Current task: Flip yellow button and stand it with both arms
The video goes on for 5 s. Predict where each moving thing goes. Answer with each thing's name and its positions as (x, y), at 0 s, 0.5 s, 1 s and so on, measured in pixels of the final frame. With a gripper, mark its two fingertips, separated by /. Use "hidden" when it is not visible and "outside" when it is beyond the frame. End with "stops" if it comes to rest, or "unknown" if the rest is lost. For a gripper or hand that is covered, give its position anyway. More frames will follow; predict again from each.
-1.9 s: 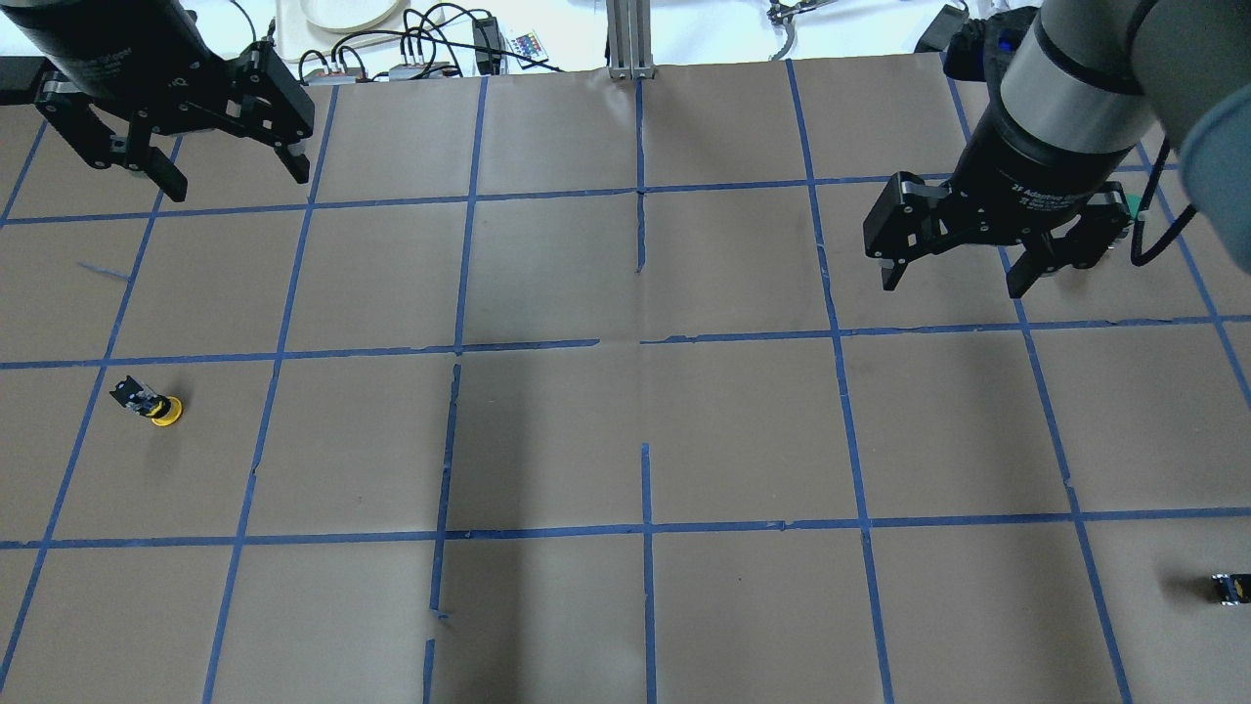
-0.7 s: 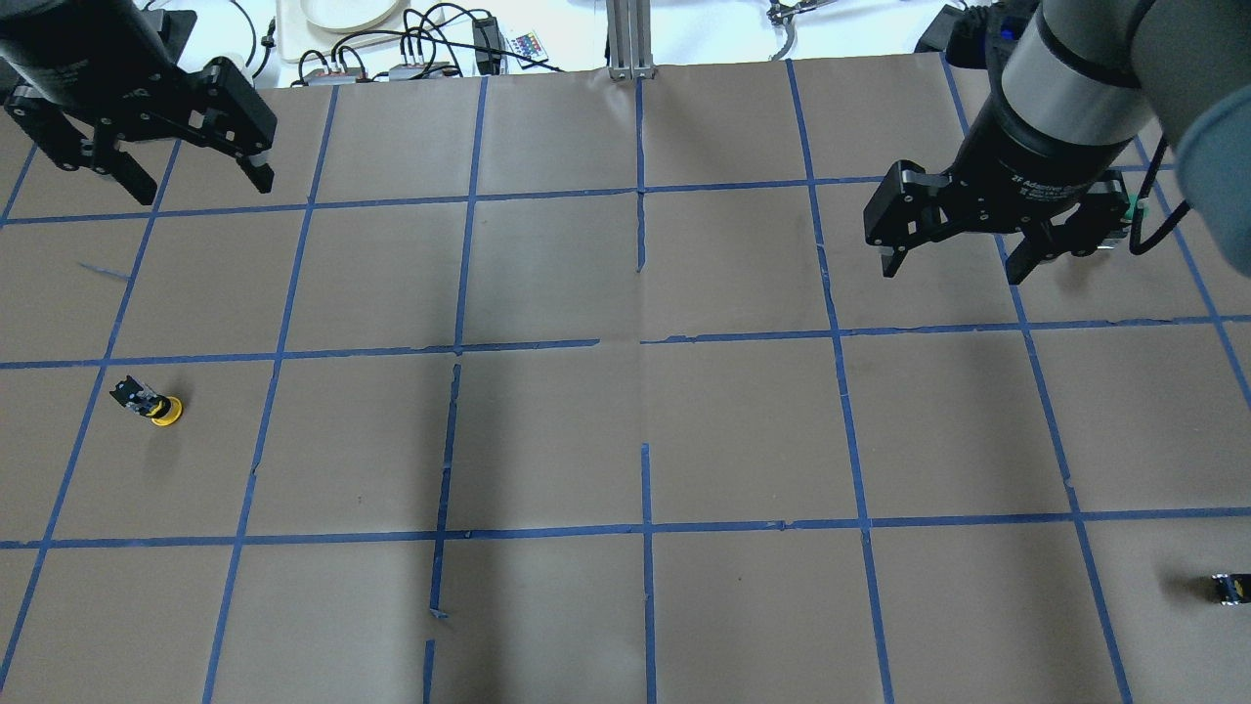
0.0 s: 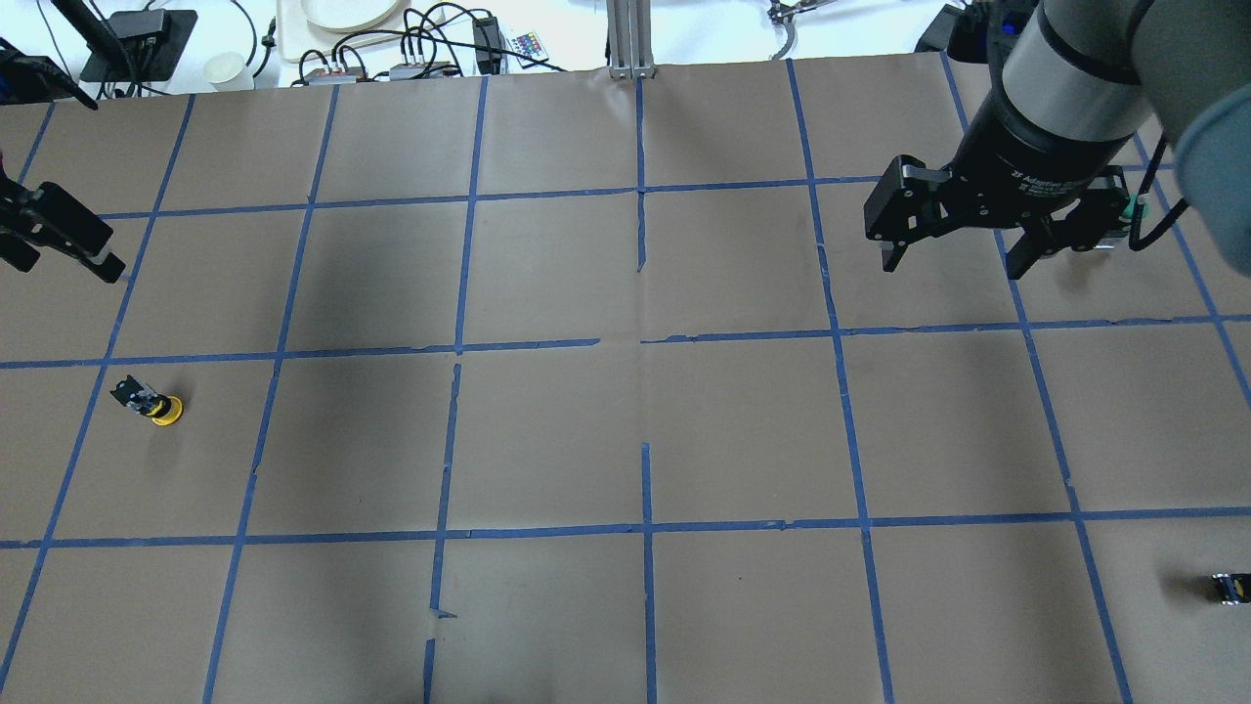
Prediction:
yellow push button: (148, 403) (148, 403) (148, 403) (148, 403) (148, 403) (148, 403) (151, 394) (155, 382) (180, 366) (268, 338) (399, 262)
robot's left gripper: (38, 281)/(112, 295) (48, 338)/(108, 363) (82, 380)/(137, 403) (101, 388)/(155, 406) (116, 389)/(160, 415) (123, 387)/(160, 417) (133, 389)/(159, 411) (136, 380)/(154, 396) (159, 356)/(179, 368) (270, 324)/(286, 324) (391, 260)/(394, 244)
robot's right gripper: (892, 263)/(1006, 271) (896, 265)/(1011, 272) (893, 265)/(1008, 272) (892, 268)/(1006, 275) (894, 267)/(1009, 274) (889, 290)/(1002, 297) (886, 292)/(998, 299) (891, 291)/(1003, 297) (901, 287)/(1012, 296) (895, 271)/(1002, 298) (809, 219)/(878, 303)

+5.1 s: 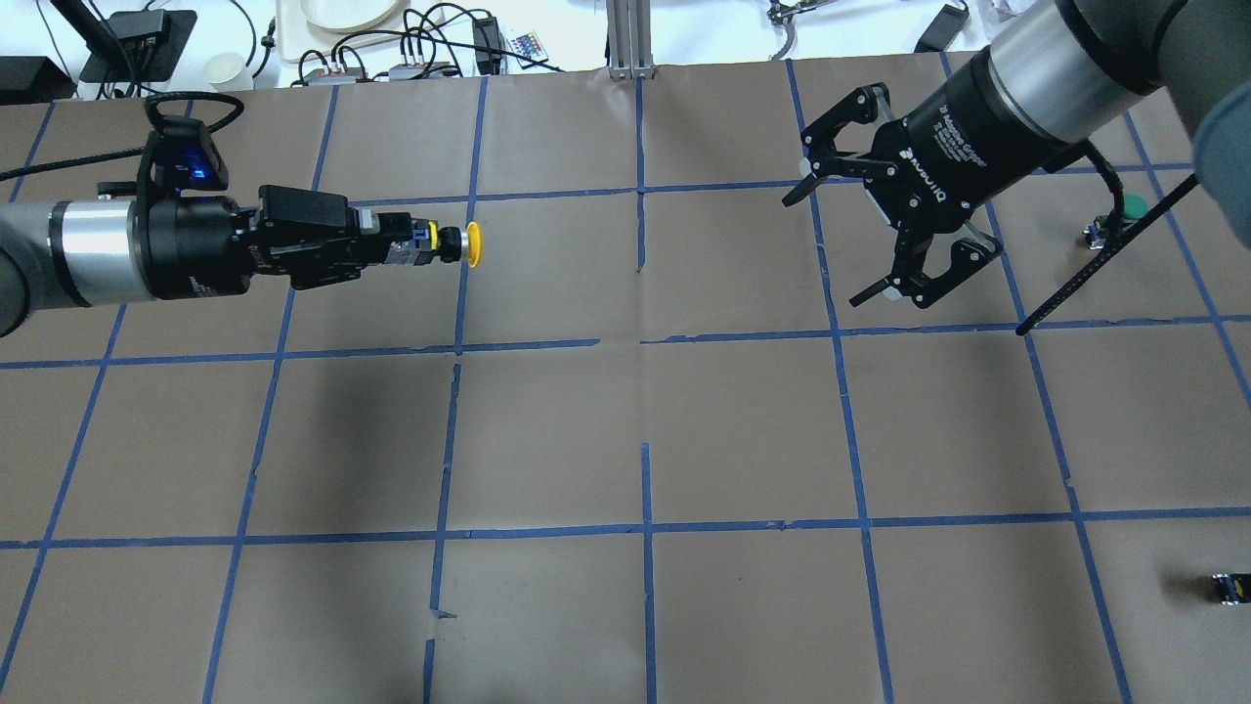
yellow push button: (432, 242) (499, 234) (554, 264) (568, 265) (578, 267) (583, 269) stops
robot's left gripper: (416, 246)/(416, 226) (483, 243)/(472, 212) (543, 273)/(533, 240) (557, 272)/(546, 238) (568, 279)/(558, 245) stops
robot's right gripper: (793, 207)/(854, 298) (793, 141)/(823, 249) (753, 156)/(771, 263) (710, 180)/(725, 289) (669, 207)/(686, 314) (648, 231)/(668, 337) (639, 236)/(660, 341) (630, 234)/(650, 339) (610, 249)/(631, 351) (604, 252)/(625, 349) (601, 268)/(613, 327)

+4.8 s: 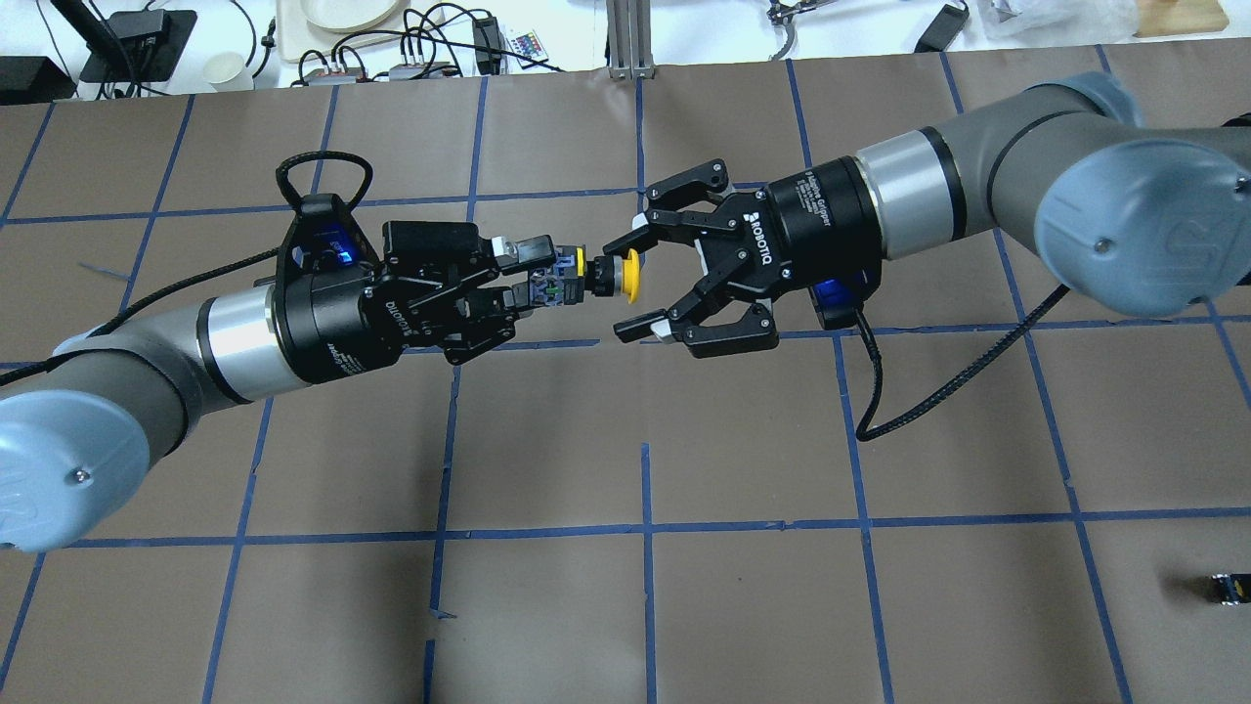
yellow push button: (584, 276) (583, 281) (606, 278) (685, 269) (813, 272) (961, 310) (1111, 352) (1169, 367) stops
robot's left gripper: (570, 280)/(561, 246) (569, 289)/(554, 237) (557, 302)/(531, 216) (506, 311)/(499, 230) (399, 328)/(436, 269) (262, 229)/(342, 204) (246, 181)/(341, 174) (249, 165)/(344, 158) (255, 168)/(349, 159) (240, 211)/(341, 197) (234, 214)/(338, 199)
robot's right gripper: (602, 260)/(618, 338) (602, 272)/(611, 318) (614, 267)/(623, 312) (731, 251)/(746, 294) (909, 269)/(935, 308) (1040, 328)/(1083, 349) (1109, 332)/(1148, 329) (1170, 349)/(1196, 331) (1179, 359)/(1197, 334) (1179, 365)/(1190, 338) (1175, 362)/(1185, 334)

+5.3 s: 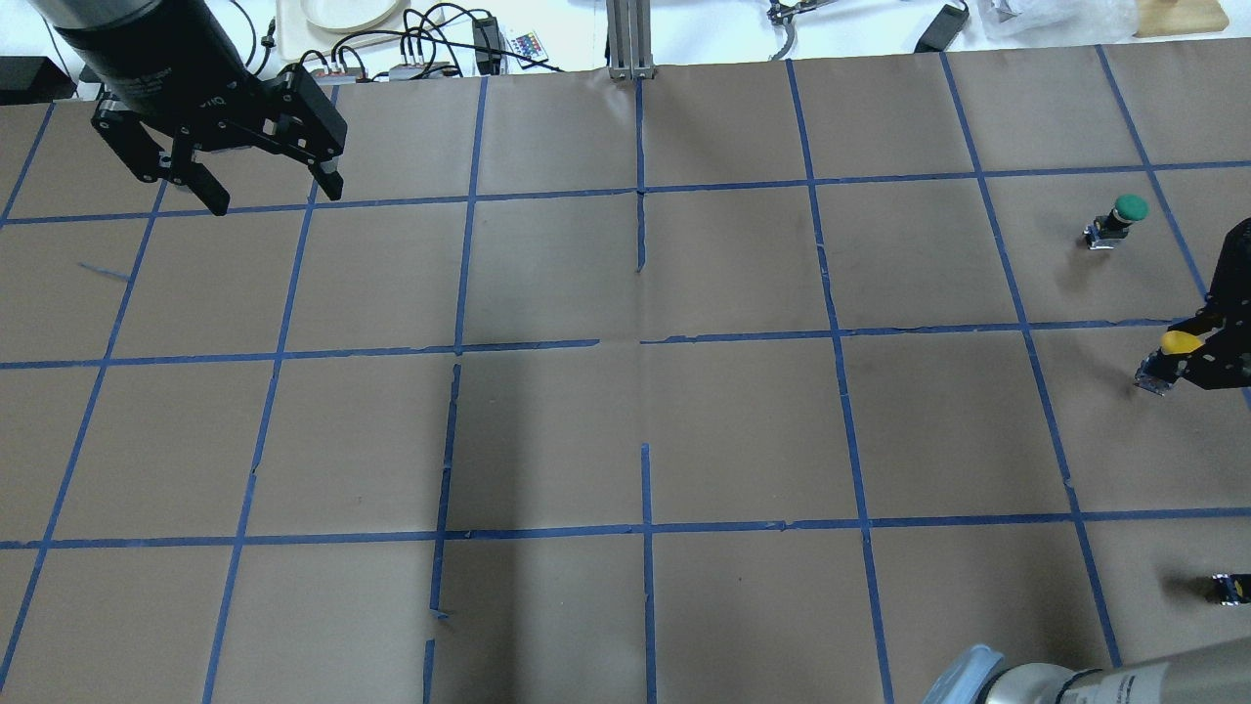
robot's left gripper: (230, 206)/(335, 191) (225, 203)/(329, 191) (222, 203)/(326, 191) (215, 196)/(320, 183) (213, 194)/(319, 180) stops
robot's right gripper: (1168, 361)/(1177, 333) (1166, 362)/(1175, 335) (1161, 367)/(1169, 339) (1161, 368)/(1170, 338) (1166, 377)/(1184, 322) (1188, 369)/(1231, 319) (1140, 336)/(1226, 314) (1003, 329)/(1108, 341) (928, 314)/(1045, 333) (908, 331)/(1025, 350) (910, 325)/(1027, 345)

